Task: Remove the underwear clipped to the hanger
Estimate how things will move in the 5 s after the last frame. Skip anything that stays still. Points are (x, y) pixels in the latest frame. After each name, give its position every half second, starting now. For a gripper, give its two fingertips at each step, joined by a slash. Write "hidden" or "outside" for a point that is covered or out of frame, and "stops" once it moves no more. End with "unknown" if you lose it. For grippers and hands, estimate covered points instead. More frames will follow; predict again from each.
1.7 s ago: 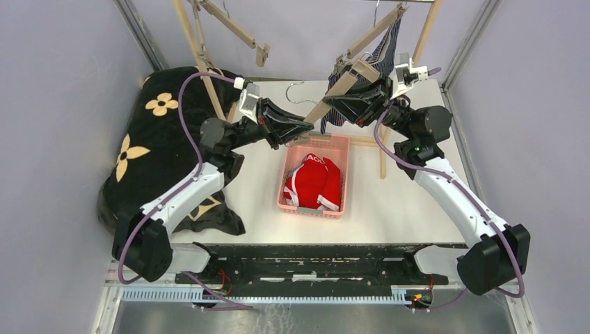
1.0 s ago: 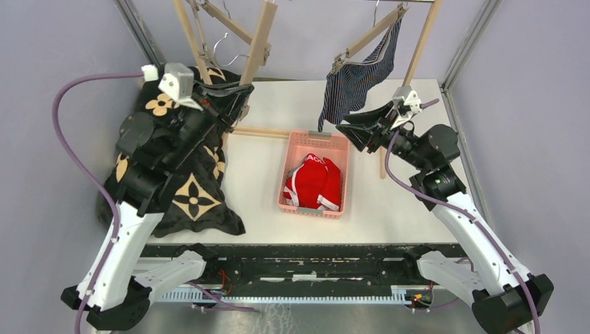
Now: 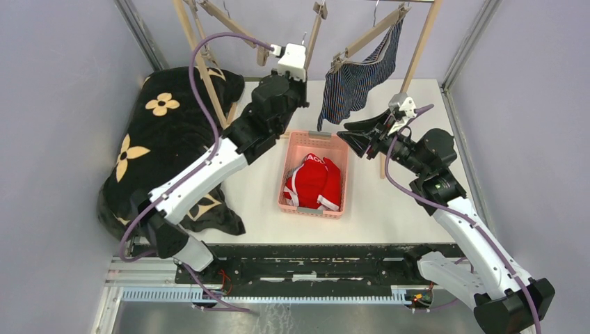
wooden clip hanger: (311, 48) (298, 27) (290, 16) (286, 14) (279, 24) (285, 29) stops
robot's left gripper: (303, 76)/(304, 76) (296, 38)/(296, 38) (290, 29)/(291, 30) (284, 28)/(285, 28) (272, 45)/(282, 45) (261, 51)/(285, 52) (250, 44)/(279, 47) (250, 3)/(281, 13) (317, 26)/(338, 45) (333, 34)/(350, 52) (339, 28)/(354, 44)
robot's right gripper: (339, 131)/(345, 124) (337, 134)/(342, 128) (335, 133)/(340, 127) (335, 133)/(340, 127) (335, 134)/(339, 128) (334, 135)/(339, 130) (326, 140)/(330, 134) (321, 146)/(325, 139) (320, 148)/(324, 141) (318, 153)/(321, 147) (315, 156)/(319, 149)

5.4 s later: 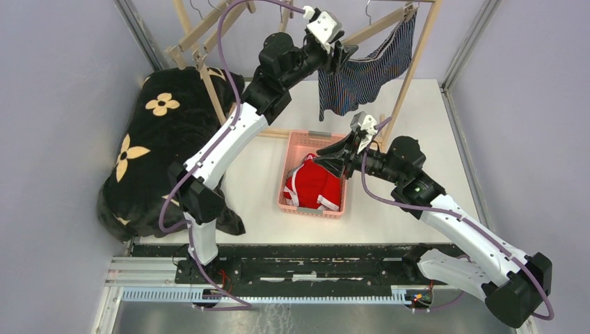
wooden clip hanger: (370, 31) (374, 30) (377, 28) (350, 29) (322, 31) (329, 31) (325, 30) (329, 29) (330, 29) (329, 19) (323, 12)
navy striped underwear: (363, 74) (369, 72) (373, 70) (343, 71) (310, 72) (327, 72) (319, 72) (325, 72) (328, 72) (336, 56) (333, 46)
robot's left gripper: (344, 33)/(357, 46) (348, 34)/(358, 44) (346, 32)/(357, 41) (316, 29)/(328, 37) (296, 19)/(312, 28) (292, 3)/(315, 16) (305, 18)/(325, 32) (300, 19)/(322, 33) (297, 18)/(319, 32) (308, 32)/(317, 38) (312, 33)/(313, 33)

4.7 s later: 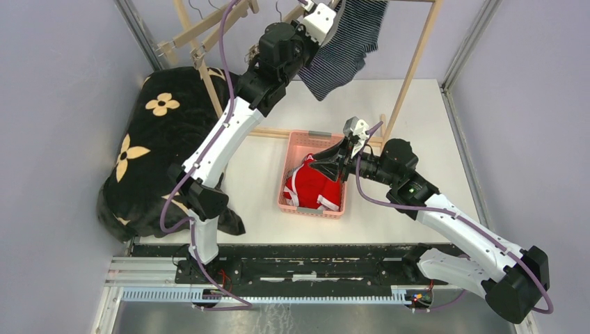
wooden clip hanger: (330, 14) (320, 11) (311, 15) (299, 20) (290, 46) (282, 86) (303, 121) (311, 128) (316, 125) (319, 124) (321, 120)
navy striped underwear: (341, 48) (329, 44) (323, 47) (315, 48) (303, 73) (292, 115) (313, 152) (317, 156) (324, 155) (330, 156) (317, 186)
robot's left gripper: (313, 36)/(314, 36) (311, 30)/(311, 31) (304, 37)/(304, 37) (292, 39)/(292, 40) (284, 68)/(284, 69) (261, 115)/(261, 115) (283, 144)/(284, 144) (291, 146)/(291, 146) (293, 142)/(293, 142) stops
robot's right gripper: (309, 163)/(312, 156) (309, 164)/(312, 157) (307, 165)/(310, 158) (306, 165)/(309, 159) (311, 159)/(316, 151) (337, 108)/(352, 95) (343, 94)/(358, 71) (348, 101)/(354, 78) (348, 112)/(351, 89) (350, 104)/(351, 99) (350, 106)/(352, 91)

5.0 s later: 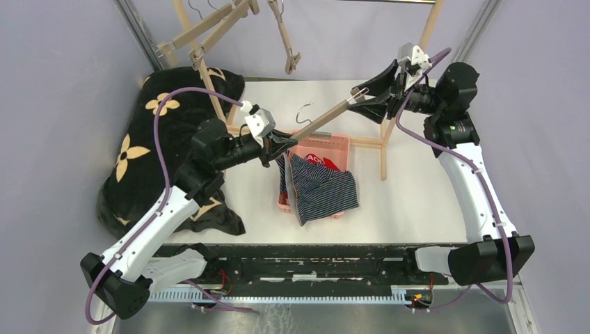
wooden clip hanger: (321, 120) (328, 101) (329, 89) (307, 69) (322, 81) (338, 81) (343, 92) (343, 92) (343, 95) (343, 93) (345, 90)
navy striped underwear: (316, 188) (316, 180) (316, 174) (294, 155) (302, 159) (308, 162) stops
robot's left gripper: (295, 138)/(295, 138) (303, 115)/(303, 115) (305, 106)/(305, 107) (286, 97)/(286, 97) (302, 105)/(303, 105) (317, 108)/(317, 108) (322, 118)/(323, 118) (325, 118)/(325, 118) (318, 110)/(327, 132) (312, 119)/(322, 139) (313, 119)/(317, 127)
robot's right gripper: (350, 106)/(353, 90) (362, 93)/(373, 76) (361, 89)/(375, 76) (357, 87)/(369, 76) (347, 89)/(347, 77) (340, 97)/(339, 82) (338, 96)/(338, 83) (337, 90)/(337, 90) (338, 92)/(338, 92) (339, 87)/(339, 87) (340, 85)/(340, 85)

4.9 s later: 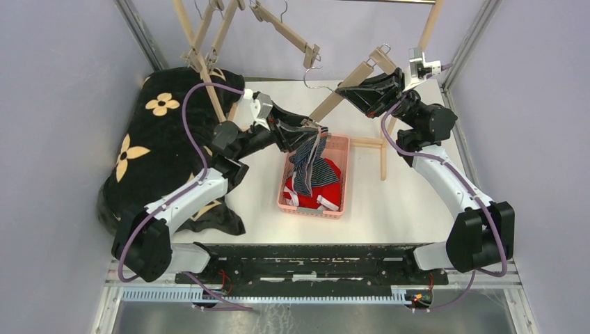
wooden clip hanger: (345, 90) (345, 90) (345, 90) (345, 90) (345, 91) (344, 95) (341, 96) (336, 82) (353, 81) (368, 77) (337, 35)
navy striped underwear: (312, 164) (313, 164) (313, 164) (312, 169) (318, 176) (322, 180) stops
robot's left gripper: (312, 119)/(317, 129) (320, 120)/(322, 127) (320, 119)/(321, 134) (322, 126)/(322, 127) (316, 110)/(324, 132) (314, 100)/(324, 123) (321, 101)/(327, 119) (323, 115)/(323, 115) (330, 92)/(330, 92) (362, 118)/(362, 118) (332, 57)/(332, 57)
robot's right gripper: (340, 85)/(340, 85) (341, 84)/(341, 84) (341, 84)/(341, 84) (340, 86)/(340, 86) (342, 85)/(342, 84) (339, 91)/(339, 91) (335, 95)/(335, 94) (334, 96)/(336, 88) (349, 122)/(358, 114) (361, 143)/(370, 137) (367, 160)/(377, 155)

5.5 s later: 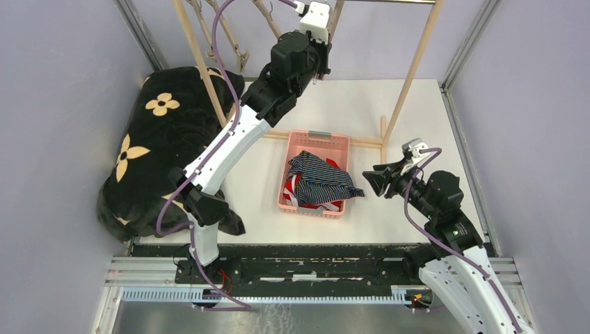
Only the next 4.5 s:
wooden clip hanger: (274, 26) (265, 26) (268, 28) (272, 29) (274, 38) (265, 44) (263, 42) stops
wooden clip hanger: (332, 28) (325, 23) (315, 20) (316, 28) (293, 42) (290, 50) (292, 47) stops
navy striped underwear: (322, 180) (322, 180) (322, 180) (322, 180) (322, 180) (320, 183) (320, 183) (320, 186) (321, 192) (322, 197)
pink plastic basket: (314, 174) (314, 174) (314, 174) (314, 174) (314, 174) (313, 177) (313, 177) (313, 181) (313, 187) (313, 193)
red underwear with white trim: (313, 184) (313, 184) (313, 184) (313, 184) (313, 184) (312, 187) (312, 187) (313, 191) (315, 197) (317, 203)
wooden clip hanger: (230, 31) (230, 31) (230, 31) (230, 33) (225, 37) (218, 44) (220, 43) stops
wooden clip hanger: (206, 31) (206, 31) (207, 31) (207, 33) (205, 35) (195, 43) (195, 41) (196, 40) stops
robot's left gripper: (328, 44)/(328, 44) (324, 37)/(324, 37) (315, 30)/(315, 30) (310, 39)/(327, 43) (287, 38)/(310, 43) (282, 46)/(308, 53) (287, 39)/(316, 49) (279, 18)/(311, 32) (272, 24)/(303, 42) (257, 31)/(288, 54)
robot's right gripper: (363, 171)/(373, 166) (362, 172)/(371, 167) (362, 173)/(371, 167) (357, 175)/(370, 168) (345, 184)/(358, 177) (338, 187)/(350, 181) (338, 184)/(350, 179) (338, 183)/(350, 178) (336, 186)/(347, 181) (342, 180)/(342, 180)

